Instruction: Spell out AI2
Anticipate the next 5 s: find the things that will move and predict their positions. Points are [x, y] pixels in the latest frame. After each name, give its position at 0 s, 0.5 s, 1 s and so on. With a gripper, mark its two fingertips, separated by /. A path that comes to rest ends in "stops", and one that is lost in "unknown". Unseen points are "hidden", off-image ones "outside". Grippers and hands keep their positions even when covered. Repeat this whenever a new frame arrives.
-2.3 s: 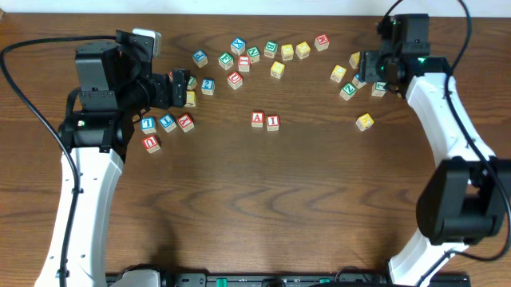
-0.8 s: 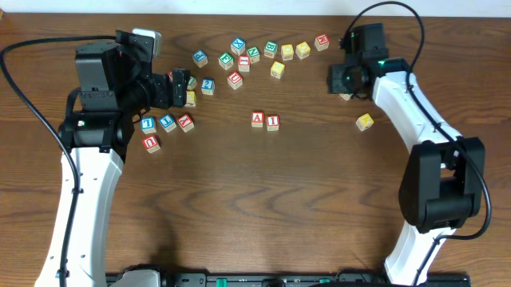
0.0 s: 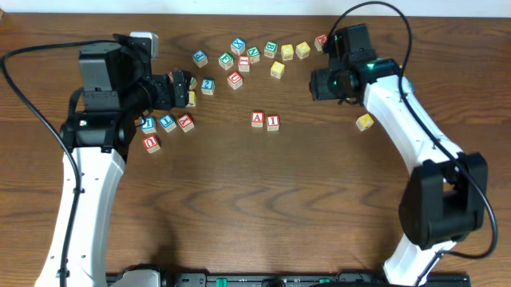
robot's left gripper: [148, 73]/[189, 75] [173, 62]/[212, 62] [204, 79]/[226, 80] [200, 80]/[223, 80] [202, 84]/[221, 85] [206, 85]/[217, 85] [207, 85]/[216, 85] [209, 73]/[219, 73] [275, 96]/[285, 98] [292, 120]/[302, 121] [288, 118]/[298, 118]
robot's right gripper: [311, 86]/[334, 84] [320, 83]/[345, 82] [321, 88]/[348, 87] [322, 89]/[349, 88] [323, 91]/[351, 89] [323, 91]/[353, 89] [323, 91]/[353, 90] [337, 85]/[367, 87] [354, 84]/[382, 90] [357, 91]/[386, 97] [356, 93]/[386, 99]

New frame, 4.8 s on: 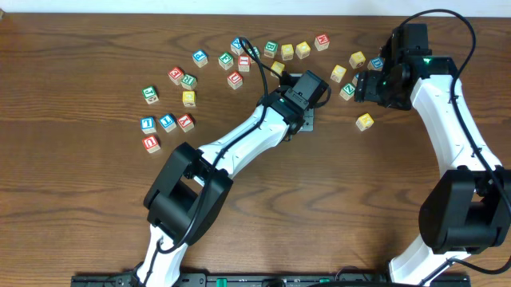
robot's left gripper: [290, 114]/[300, 115] [287, 119]/[297, 119] [286, 120]/[298, 120] [284, 113]/[300, 113] [254, 100]/[269, 100] [230, 115]/[232, 115] [234, 121]/[236, 120] [244, 119]/[246, 119] [252, 121]/[254, 121] stops
robot's right gripper: [357, 92]/[386, 98] [356, 94]/[386, 100] [356, 94]/[386, 100] [355, 93]/[387, 99] [353, 93]/[381, 99] [326, 109]/[326, 109] [307, 123]/[307, 123] [299, 125]/[299, 125] [297, 123]/[297, 123] [294, 122]/[294, 122] [299, 115]/[300, 115]

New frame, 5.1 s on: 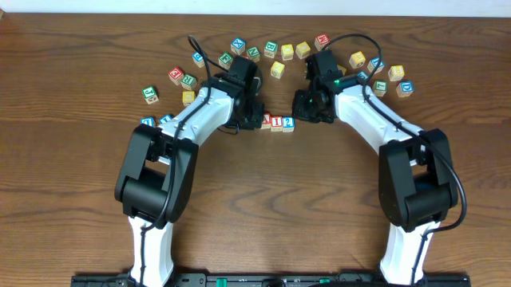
robot's left gripper: [253, 122]/[254, 122] [247, 102]/[248, 102] [215, 94]/[216, 94] [210, 94]/[211, 94] stops
robot's right gripper: [300, 113]/[300, 113] [303, 114]/[303, 114] [285, 119]/[285, 119] [273, 128]/[273, 128] [277, 136]/[277, 136] [276, 132]/[276, 132] [276, 131]/[276, 131] [281, 139]/[281, 139] [286, 135]/[286, 135] [286, 130]/[286, 130] [288, 131]/[288, 131]

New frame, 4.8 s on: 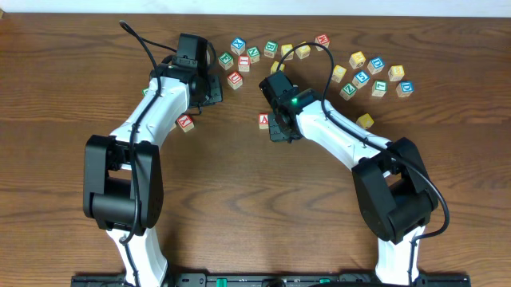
robot's left gripper: [209, 95]/[211, 95] [209, 95]/[211, 95] [209, 95]/[211, 95] [210, 96]/[211, 96] [231, 111]/[232, 111] [235, 113]/[236, 113] [242, 116]/[243, 116] [249, 117]/[251, 117] [257, 118]/[258, 119] stops
robot's right gripper: [287, 131]/[287, 131] [291, 130]/[291, 130] [291, 128]/[291, 128] [308, 108]/[308, 108] [309, 119]/[309, 119] [302, 121]/[302, 121] [299, 121]/[299, 121] [296, 121]/[296, 121] [295, 122]/[295, 122] [295, 122]/[295, 122] [302, 120]/[302, 120]

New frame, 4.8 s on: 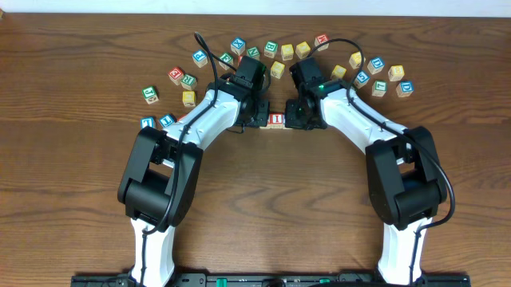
robot's left gripper: [257, 118]/[258, 118] [244, 115]/[245, 115] [167, 70]/[180, 68] [135, 74]/[178, 64] [135, 74]/[178, 65] [135, 74]/[178, 65] [135, 74]/[178, 65] [135, 74]/[178, 65] [135, 74]/[178, 65] [135, 74]/[178, 65] [124, 84]/[169, 76]
robot's right gripper: [297, 122]/[297, 122] [310, 115]/[310, 115] [337, 93]/[348, 93] [359, 115]/[409, 113] [386, 169]/[440, 163] [410, 147]/[471, 146] [375, 153]/[425, 145] [358, 166]/[402, 157] stops

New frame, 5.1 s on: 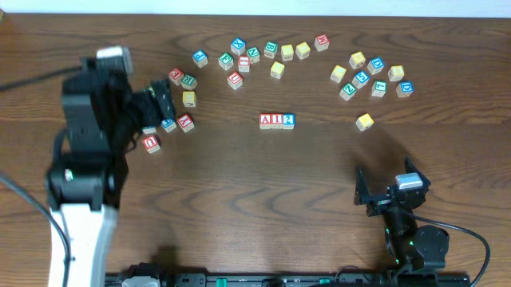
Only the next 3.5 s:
robot's left gripper: [122, 89]/[167, 82] [124, 143]/[167, 139] [130, 164]/[172, 162] stops

